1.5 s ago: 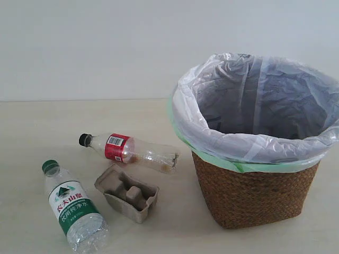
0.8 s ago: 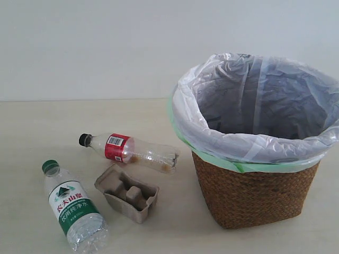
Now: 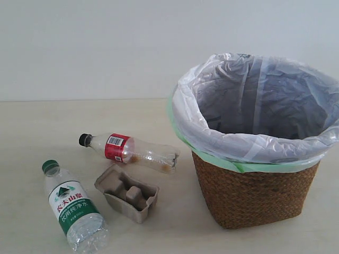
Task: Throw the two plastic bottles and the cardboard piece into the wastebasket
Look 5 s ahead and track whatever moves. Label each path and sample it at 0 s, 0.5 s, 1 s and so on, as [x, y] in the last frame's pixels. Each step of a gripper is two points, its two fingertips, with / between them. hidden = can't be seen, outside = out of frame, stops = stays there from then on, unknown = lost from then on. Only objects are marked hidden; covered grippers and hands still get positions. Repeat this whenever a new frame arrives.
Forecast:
green-label water bottle: [74, 207] [74, 207] [74, 207] [74, 207] [74, 207] [74, 207] [65, 209] [43, 212] [31, 215] hidden hidden
robot's left gripper: outside outside [21, 168]/[23, 167] [33, 235]/[73, 205] [48, 224]/[89, 184] [45, 216]/[86, 179] [47, 237]/[88, 202] [39, 237]/[71, 219] [19, 241]/[52, 232] outside outside

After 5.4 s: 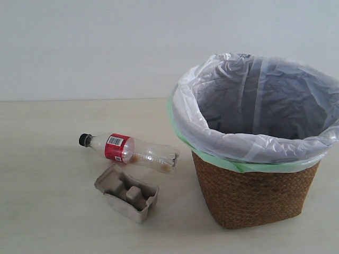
green-label water bottle: hidden hidden hidden hidden [44, 105] [224, 36] [276, 163] stops
robot's left gripper: outside outside outside outside [54, 108]/[77, 95] [171, 13]/outside [62, 75]/[109, 84] [70, 160]/[81, 197] [128, 146]/[124, 187] [136, 173]/[121, 211] [137, 171]/[122, 208]

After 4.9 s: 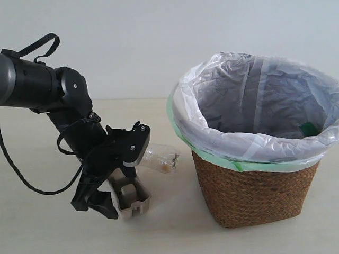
cardboard tray piece: [127, 192] [126, 191] [124, 191] [124, 191] [124, 191] [124, 191] [119, 190] [118, 190] [111, 191] hidden hidden
robot's left gripper: [137, 172]/[122, 208] [142, 163]/[135, 199] [142, 174]/[175, 171] [121, 199]/[161, 185] [115, 192]/[155, 175] [113, 213]/[153, 198] [104, 205]/[143, 200] [110, 188]/[147, 183] [120, 180]/[135, 178] [90, 168]/[106, 169] outside

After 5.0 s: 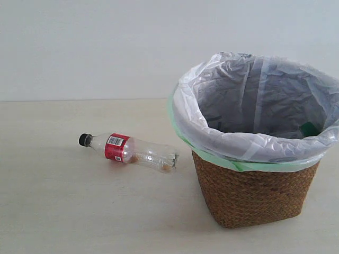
cardboard tray piece: hidden hidden [164, 35] [216, 74] [241, 138] [236, 140] stops
red-label cola bottle: [131, 151] [131, 151] [131, 151] [131, 151] [131, 151] [131, 151] [131, 151] [131, 151] [129, 154] [127, 156] [118, 164]
robot's left gripper: outside outside [141, 55]/[152, 41] [151, 22]/outside [82, 18]/[131, 21] [76, 116]/[97, 149] [110, 119]/[114, 156] [126, 126]/[122, 162] [125, 123]/[122, 158] [123, 137]/[120, 172] [117, 151]/[115, 174]

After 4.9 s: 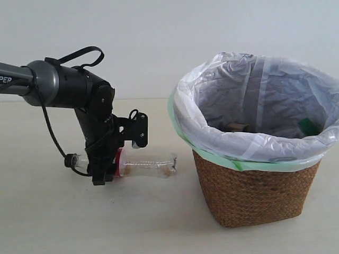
green-label water bottle: [275, 161] [275, 161] [275, 161] [275, 161] [275, 161] [275, 161] [272, 155] [268, 146] stops
red-label cola bottle: [123, 163] [99, 168] [64, 146] [33, 110] hidden hidden [185, 55] [231, 135] stops
robot's left gripper: [117, 147]/[115, 175] [111, 159]/[123, 178] [65, 156]/[87, 164] outside outside outside outside [53, 60]/[69, 58] [16, 107]/[19, 106] outside/[0, 176] outside

